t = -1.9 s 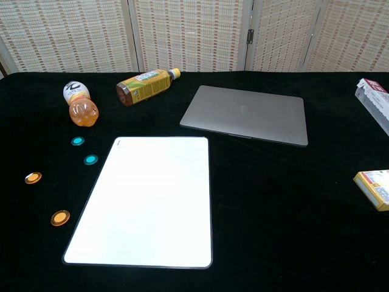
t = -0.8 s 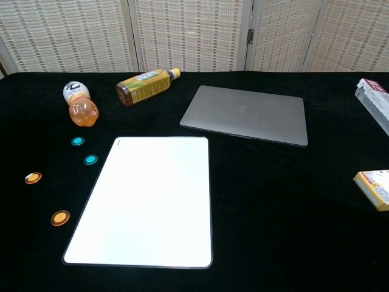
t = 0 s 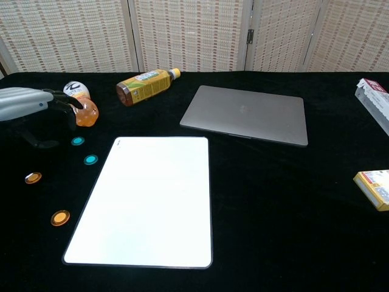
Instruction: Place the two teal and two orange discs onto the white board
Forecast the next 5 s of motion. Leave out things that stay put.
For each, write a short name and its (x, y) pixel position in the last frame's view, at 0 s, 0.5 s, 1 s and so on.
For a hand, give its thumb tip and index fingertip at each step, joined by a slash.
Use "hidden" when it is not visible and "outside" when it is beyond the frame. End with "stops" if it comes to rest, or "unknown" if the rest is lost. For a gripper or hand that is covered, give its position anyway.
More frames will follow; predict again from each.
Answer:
teal disc: (91, 159) (91, 159) (91, 159) (92, 159) (94, 159) (94, 157) (108, 155) (129, 167) (134, 170) stops
robot hand: (57, 143)/(74, 128) (80, 159)/(98, 143) (83, 163)/(97, 151) (85, 163)/(97, 153) (87, 164)/(98, 154) (88, 163)/(98, 153) (102, 161)/(113, 150) (121, 166)/(140, 146) (92, 145)/(107, 129) (76, 145)/(89, 132) (70, 144)/(85, 125)

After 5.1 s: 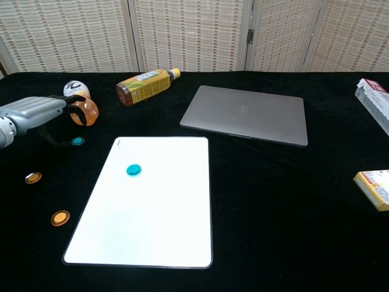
teal disc: (78, 141) (78, 141) (78, 141) (78, 141) (69, 147) (66, 151) (66, 151) (69, 150) (78, 146) (110, 149) (117, 161)
robot hand: (69, 143)/(84, 123) (68, 147)/(84, 127) (67, 151)/(83, 130) (69, 153)/(82, 137) (64, 157)/(76, 142) (60, 156)/(74, 142) (59, 158)/(72, 145) (64, 156)/(74, 144) (74, 152)/(83, 140) (105, 156)/(116, 143) (112, 168)/(124, 155)

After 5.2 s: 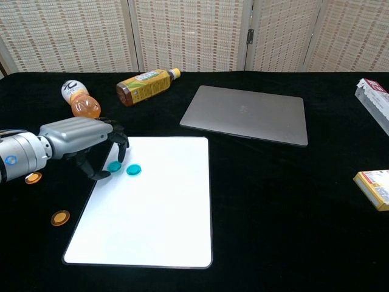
orange disc: (33, 178) (33, 178) (33, 178) (33, 178) (33, 178) (34, 177) (47, 175) (63, 172) (98, 190) (104, 194) (107, 195)
robot hand: (109, 173)/(120, 161) (103, 170)/(119, 153) (72, 164)/(90, 144) (29, 171)/(43, 156) (26, 183)/(37, 168) (28, 184)/(39, 170) (41, 182)/(53, 168) (57, 179)/(69, 165) (91, 198)/(106, 183) (97, 201)/(111, 187) (80, 198)/(99, 178)

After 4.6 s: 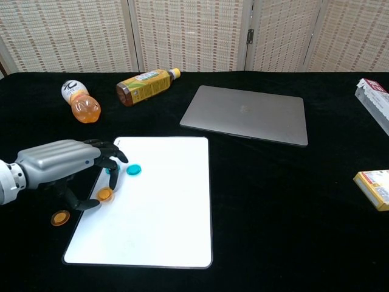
orange disc: (60, 218) (60, 218) (60, 218) (60, 218) (61, 218) (63, 213) (79, 195) (123, 188) (133, 196) stops
robot hand: (98, 202)/(112, 188) (76, 197)/(96, 176) (54, 208)/(74, 186) (49, 223)/(67, 203) (53, 227)/(69, 209) (58, 223)/(72, 207) (75, 205)/(89, 189) (117, 194)/(132, 178) (122, 188)/(140, 168) (41, 125)/(58, 86) outside

